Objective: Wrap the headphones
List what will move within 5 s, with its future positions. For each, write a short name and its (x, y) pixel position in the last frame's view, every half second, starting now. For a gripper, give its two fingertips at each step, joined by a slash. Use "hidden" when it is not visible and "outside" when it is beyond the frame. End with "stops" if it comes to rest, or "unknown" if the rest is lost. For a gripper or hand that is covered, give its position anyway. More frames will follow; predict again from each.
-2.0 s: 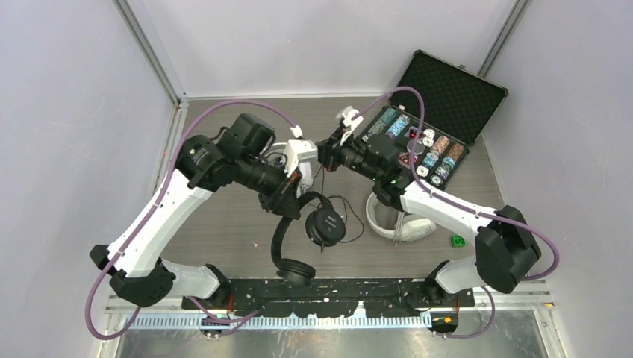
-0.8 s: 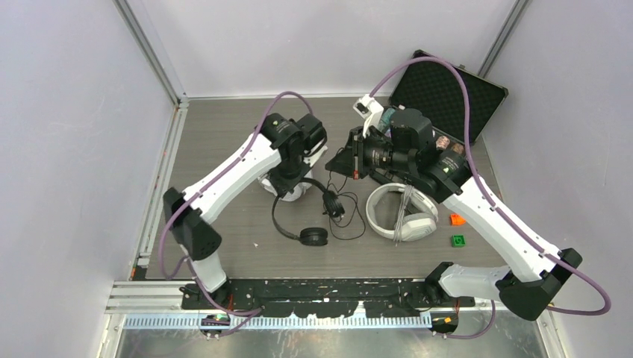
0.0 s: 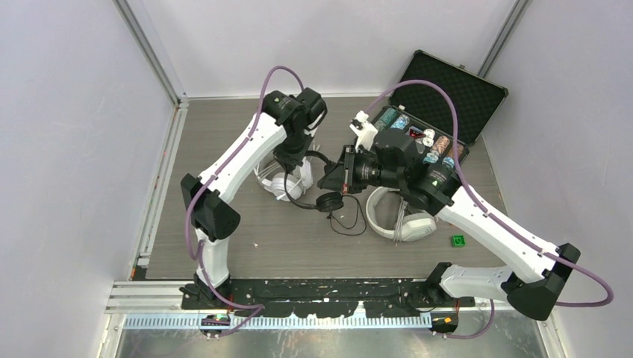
black headphones: (315, 183) (303, 168) (301, 158) (303, 149) (305, 145) (308, 141) (305, 138) (302, 134) (304, 127) (307, 122) (309, 119)
robot's left gripper: (288, 170)/(289, 170) (275, 158)/(275, 158) (271, 150)/(271, 150) (271, 145)/(272, 145) (276, 142)/(277, 142) (278, 143)/(278, 143) (273, 141)/(274, 141) (268, 137)/(269, 137) (272, 133)/(273, 132) (280, 128)/(281, 128) (281, 126)/(282, 126)
robot's right gripper: (319, 185)/(319, 185) (313, 183)/(313, 183) (307, 181)/(308, 181) (307, 178)/(310, 177) (312, 172)/(316, 170) (318, 171)/(324, 169) (316, 170)/(322, 168) (324, 167)/(325, 167) (313, 177)/(320, 172) (324, 175)/(338, 159) (321, 172)/(337, 155)

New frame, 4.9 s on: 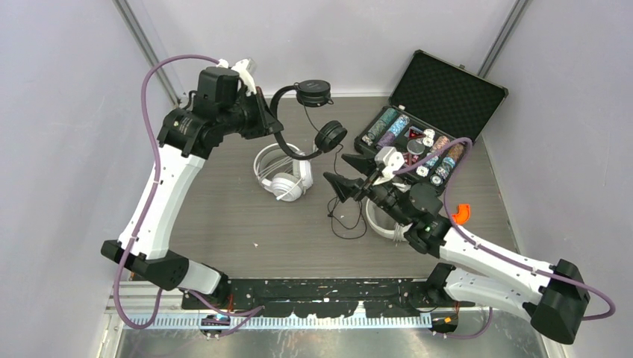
black headphones: (310, 120) (309, 118) (301, 100) (286, 94) (271, 88) (278, 122) (289, 161) (293, 180) (293, 195) (288, 192) (285, 185)
robot's left gripper: (280, 126)/(281, 126) (281, 125)/(282, 125) (276, 106)/(277, 106) (261, 95)/(261, 95) (245, 101)/(245, 101) (257, 133)/(258, 133) (265, 156)/(265, 156) (280, 169)/(280, 169) (278, 165)/(279, 166) (270, 155)/(270, 156) (264, 151)/(264, 152)
robot's right gripper: (325, 172)/(342, 154) (314, 174)/(330, 156) (312, 174)/(313, 174) (330, 170)/(331, 170) (337, 173)/(337, 173) (348, 153)/(348, 153) (342, 151)/(342, 151) (328, 165)/(329, 165) (330, 183)/(330, 183) (319, 185)/(319, 185) (306, 177)/(306, 177)

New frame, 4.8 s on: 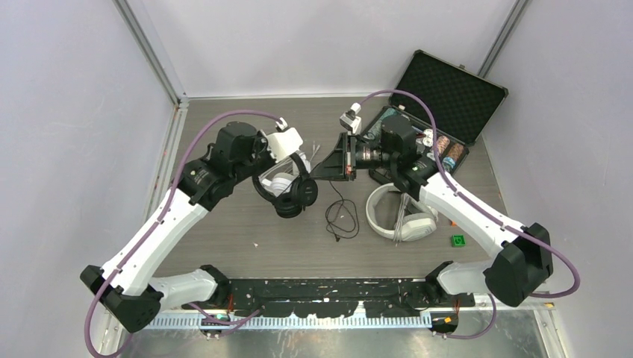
black headphones: (288, 188) (280, 178) (282, 166) (288, 156) (294, 134) (299, 128) (306, 126) (312, 123) (306, 117) (302, 117) (300, 152)
robot's left gripper: (268, 152)/(268, 153) (256, 146)/(256, 147) (253, 143)/(254, 143) (256, 143)/(256, 143) (256, 128)/(257, 129) (260, 124)/(261, 124) (268, 125)/(269, 125) (277, 121)/(278, 121) (276, 116)/(277, 116) (262, 112)/(263, 112) (275, 149)/(276, 149)
robot's right gripper: (311, 175)/(311, 176) (292, 172)/(292, 173) (284, 167)/(285, 168) (284, 169)/(286, 169) (289, 177)/(293, 175) (296, 190)/(305, 181) (293, 184)/(305, 169) (300, 183)/(300, 182) (304, 181)/(304, 181) (331, 166)/(332, 166) (340, 157)/(340, 157)

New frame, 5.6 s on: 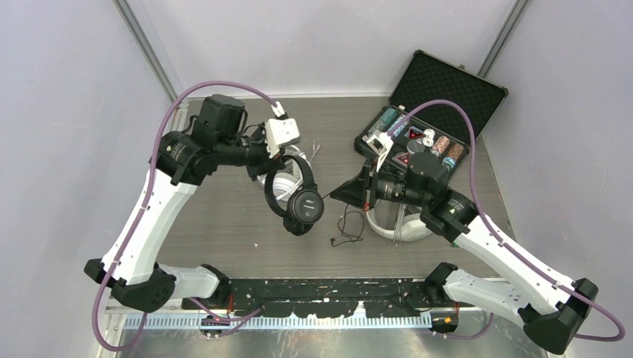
black headphones: (296, 196) (290, 197) (286, 190) (286, 180) (286, 171) (288, 158) (294, 138) (300, 118) (304, 112) (304, 109) (304, 105)
robot's left gripper: (286, 165)/(286, 166) (283, 160)/(283, 161) (272, 148)/(272, 149) (260, 148)/(261, 149) (253, 147)/(254, 147) (259, 146)/(260, 146) (257, 130)/(258, 130) (257, 119)/(258, 119) (261, 113)/(262, 113) (259, 110)/(260, 110) (260, 106)/(261, 106)
robot's right gripper: (332, 192)/(333, 192) (322, 208)/(322, 208) (309, 194)/(309, 194) (296, 176)/(296, 177) (287, 164)/(287, 165) (280, 172)/(281, 173) (292, 168)/(294, 167) (297, 182)/(303, 177) (311, 188)/(322, 181) (309, 200)/(324, 196) (296, 195)/(311, 191)

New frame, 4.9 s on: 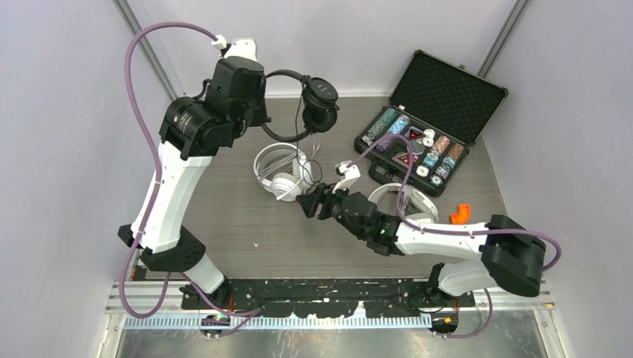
black headphones: (304, 105) (292, 100) (271, 93) (276, 125) (288, 168) (294, 210) (290, 212) (293, 204) (292, 195) (289, 187) (290, 184)
robot's left gripper: (260, 107)/(261, 107) (245, 92)/(246, 92) (226, 95)/(227, 95) (252, 123)/(253, 123) (267, 159)/(267, 159) (280, 196)/(280, 196) (266, 190)/(267, 191) (269, 188)/(270, 189) (265, 183)/(266, 184) (259, 178)/(259, 178) (260, 179)/(260, 179)
robot's right gripper: (298, 197)/(313, 193) (307, 195)/(307, 195) (357, 195)/(358, 195) (381, 173)/(381, 173) (397, 139)/(398, 139) (396, 113)/(396, 113) (385, 90)/(385, 90) (363, 82)/(363, 82) (339, 82)/(339, 82) (316, 89)/(316, 89) (286, 114)/(286, 114)

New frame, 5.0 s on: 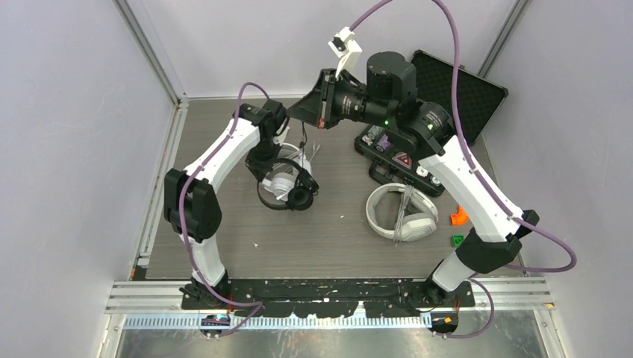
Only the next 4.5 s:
black headphones: (290, 185) (291, 179) (289, 167) (283, 140) (279, 120) (279, 117) (287, 137) (298, 173) (299, 196) (298, 197)
robot's left gripper: (260, 179)/(261, 179) (261, 177)/(261, 177) (260, 170)/(261, 170) (257, 148)/(258, 147) (255, 136)/(256, 135) (260, 125)/(260, 124) (270, 140)/(270, 140) (294, 165)/(294, 165) (290, 175)/(291, 175) (281, 165)/(282, 165)
robot's right gripper: (288, 112)/(288, 112) (267, 140)/(267, 140) (258, 197)/(259, 197) (298, 236)/(298, 236) (328, 232)/(328, 232) (339, 210)/(340, 210) (351, 185)/(351, 185) (349, 179)/(350, 179) (338, 185)/(339, 185) (325, 167)/(325, 168)

